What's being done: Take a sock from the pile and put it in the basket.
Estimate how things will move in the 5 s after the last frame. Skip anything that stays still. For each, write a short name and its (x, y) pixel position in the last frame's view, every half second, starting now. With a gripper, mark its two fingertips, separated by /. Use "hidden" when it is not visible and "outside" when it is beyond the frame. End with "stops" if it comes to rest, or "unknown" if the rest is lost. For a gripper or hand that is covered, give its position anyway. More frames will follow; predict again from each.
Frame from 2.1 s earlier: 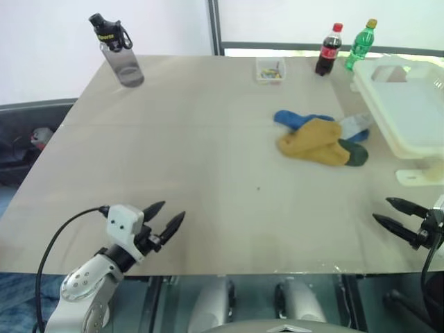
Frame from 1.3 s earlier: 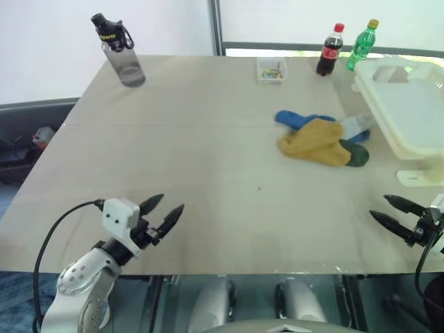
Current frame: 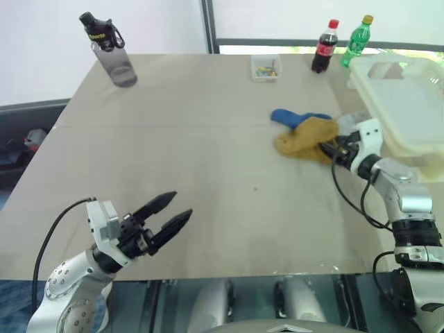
mustard yellow sock: (306, 136) (306, 136) (306, 136) (306, 136) (306, 136) (305, 136) (276, 162) (244, 186) (237, 187) (239, 190) (255, 201)
mustard yellow sock: (312, 148) (312, 148) (312, 148) (312, 148) (312, 148) (312, 149) (303, 158) (296, 163) (296, 163) (296, 163) (299, 165)
dark green sock: (329, 148) (329, 148) (329, 148) (329, 148) (329, 148) (329, 149) (317, 154) (309, 158) (309, 158) (309, 158) (313, 160)
left gripper: (176, 191)/(192, 210) (177, 195)/(193, 212) (177, 196)/(194, 213) (177, 196)/(194, 213) (178, 194)/(196, 211) (180, 190)/(197, 207) (183, 189)/(200, 207) (186, 190)/(201, 208) (187, 189)/(203, 207) (189, 185)/(204, 204) (190, 186)/(205, 205)
right gripper: (318, 144)/(334, 137) (288, 150)/(303, 137) (282, 149)/(294, 139) (279, 151)/(288, 143) (277, 151)/(293, 137) (284, 150)/(289, 147) (255, 183)/(259, 179) (217, 201)/(223, 193) (224, 202)/(234, 189) (263, 198)/(272, 187) (284, 209)/(289, 202)

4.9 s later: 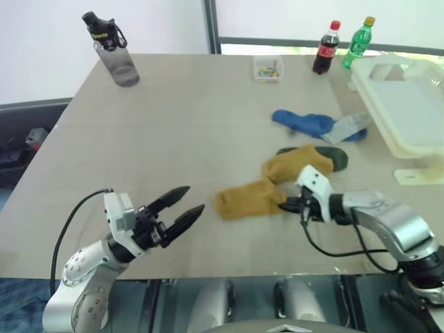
mustard yellow sock: (251, 200) (273, 207) (266, 208) stops
mustard yellow sock: (298, 164) (305, 166) (298, 166) (297, 166) (290, 164) (241, 168) stops
dark green sock: (312, 160) (318, 162) (312, 161) (312, 161) (306, 161) (262, 166) (259, 166) stops
left gripper: (190, 186)/(205, 205) (191, 187)/(205, 205) (194, 185)/(208, 204) (193, 188)/(207, 206) (192, 190)/(207, 208) (193, 189)/(207, 207) (192, 191)/(207, 210) (195, 182)/(210, 197) (197, 172)/(214, 184) (198, 168)/(213, 177) (204, 171)/(215, 177)
right gripper: (278, 205)/(283, 200) (305, 225)/(312, 209) (296, 194)/(305, 179) (273, 178)/(284, 162) (269, 174)/(273, 171) (222, 176)/(226, 172) (231, 171)/(239, 153) (248, 173)/(257, 157) (265, 176)/(275, 161) (271, 181)/(281, 166) (270, 178)/(277, 169)

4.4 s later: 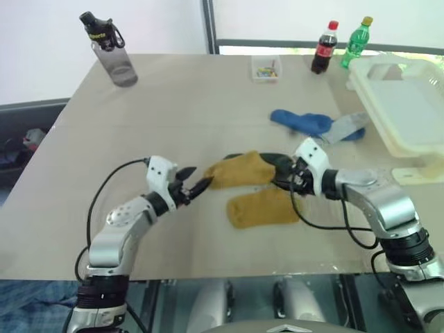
mustard yellow sock: (241, 171) (241, 171) (241, 171) (249, 176) (259, 189) (262, 196) (265, 204) stops
left gripper: (196, 167)/(213, 177) (202, 170)/(214, 177) (208, 174)/(216, 176) (218, 182)/(223, 184) (225, 195)/(231, 197) (228, 201)/(233, 203) (231, 208)/(236, 209) (227, 200)/(244, 209) (219, 199)/(237, 206) (222, 197)/(237, 200) (223, 197)/(238, 199)
right gripper: (271, 181)/(282, 166) (270, 178)/(278, 168) (269, 176)/(274, 171) (276, 179)/(280, 176) (287, 189)/(294, 183) (292, 193)/(302, 182) (297, 198)/(311, 181) (296, 197)/(310, 174) (289, 205)/(302, 181) (280, 197)/(293, 172) (275, 204)/(287, 179)

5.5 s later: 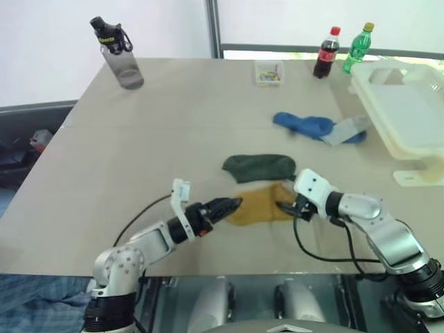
mustard yellow sock: (263, 207) (264, 206) (265, 205) (266, 205) (265, 205) (268, 203) (276, 200) (279, 200) stops
mustard yellow sock: (262, 205) (263, 204) (264, 203) (265, 203) (264, 203) (268, 201) (275, 197) (279, 198) stops
left gripper: (236, 198)/(243, 199) (246, 202)/(250, 204) (244, 218)/(248, 220) (247, 217)/(251, 218) (242, 201)/(246, 202) (250, 191)/(254, 191) (262, 177)/(266, 178) (269, 179)/(273, 180) (270, 180)/(274, 181) (270, 181)/(275, 183) (269, 184)/(275, 185)
right gripper: (275, 203)/(288, 178) (274, 202)/(287, 177) (273, 202)/(286, 177) (273, 201)/(286, 177) (273, 201)/(286, 177) (273, 201)/(286, 177) (275, 200)/(288, 175) (285, 196)/(296, 170) (280, 194)/(295, 175) (274, 197)/(292, 181) (276, 202)/(294, 187)

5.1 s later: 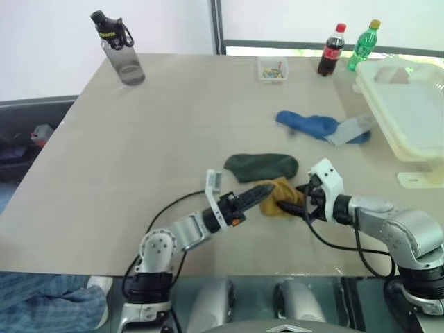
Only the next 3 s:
mustard yellow sock: (281, 198) (280, 197) (280, 198) (291, 190) (339, 138) (406, 107) (422, 116)
mustard yellow sock: (281, 196) (280, 196) (280, 196) (291, 189) (339, 136) (406, 106) (422, 115)
left gripper: (269, 185)/(275, 186) (247, 194)/(260, 217) (244, 191)/(259, 219) (243, 186)/(257, 214) (248, 154)/(264, 186) (248, 138)/(265, 168) (246, 140)/(262, 170)
right gripper: (276, 203)/(295, 188) (277, 204)/(295, 188) (280, 202)/(288, 195) (294, 195)/(299, 191) (339, 142)/(344, 139) (404, 111)/(409, 108) (415, 111)/(420, 107)

